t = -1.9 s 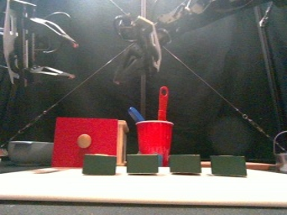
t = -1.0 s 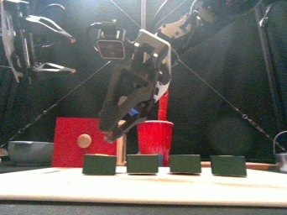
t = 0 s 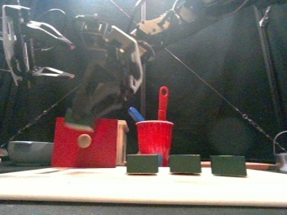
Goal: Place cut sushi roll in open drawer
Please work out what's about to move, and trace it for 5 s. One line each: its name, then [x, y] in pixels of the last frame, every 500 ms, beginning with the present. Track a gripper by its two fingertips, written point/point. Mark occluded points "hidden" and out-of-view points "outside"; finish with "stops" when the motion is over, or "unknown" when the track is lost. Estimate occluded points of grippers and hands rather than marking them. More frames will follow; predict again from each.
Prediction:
green sushi roll piece: [80, 120] [86, 115] hidden hidden hidden hidden hidden hidden hidden hidden hidden
green sushi roll piece: [143, 164] [143, 164] [143, 164] [143, 164] [143, 164] [129, 148] [80, 106] hidden hidden hidden hidden
green sushi roll piece: [185, 164] [185, 164] [185, 164] [185, 164] [185, 164] [185, 164] [185, 164] [185, 164] [185, 164] [185, 164] [177, 158]
left gripper: [73, 47]/[73, 76] [73, 46]/[73, 75] [73, 47]/[72, 76] [72, 49]/[72, 78] [73, 52]/[72, 80] [73, 53]/[72, 80] stops
right gripper: [77, 124]/[85, 127] [83, 118]/[90, 121] [90, 108]/[103, 117] [116, 128]/[123, 135] [142, 159]/[143, 163] [131, 152]/[134, 154] [79, 110]/[86, 113] [118, 120]/[119, 127] [156, 130]/[152, 141] [188, 144]/[180, 155] [183, 160]/[178, 160]

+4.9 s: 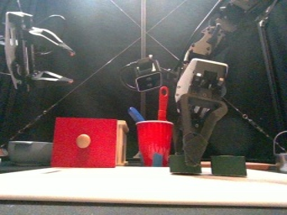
green sushi roll piece: [185, 164] [146, 133] [94, 115] hidden hidden hidden hidden hidden hidden hidden hidden
green sushi roll piece: [229, 166] [229, 166] [229, 166] [229, 166] [229, 166] [226, 164] [221, 160] [216, 156] hidden hidden hidden
left gripper: [73, 54]/[72, 81] [73, 56]/[72, 83] [73, 55]/[72, 82] [73, 56]/[71, 83] [73, 57]/[71, 83] [73, 58]/[71, 84] [72, 59]/[70, 85] [72, 60]/[70, 86] [72, 59]/[70, 85] [71, 57]/[71, 83] [70, 57]/[70, 84]
right gripper: [192, 166]/[186, 166] [148, 136]/[149, 138] [88, 117]/[97, 120] [142, 121]/[143, 131] [195, 126]/[188, 143] [225, 133]/[214, 151] [222, 144]/[213, 154] [219, 155]/[211, 158] [167, 145]/[165, 145] [88, 122]/[96, 125] [96, 114]/[106, 119]

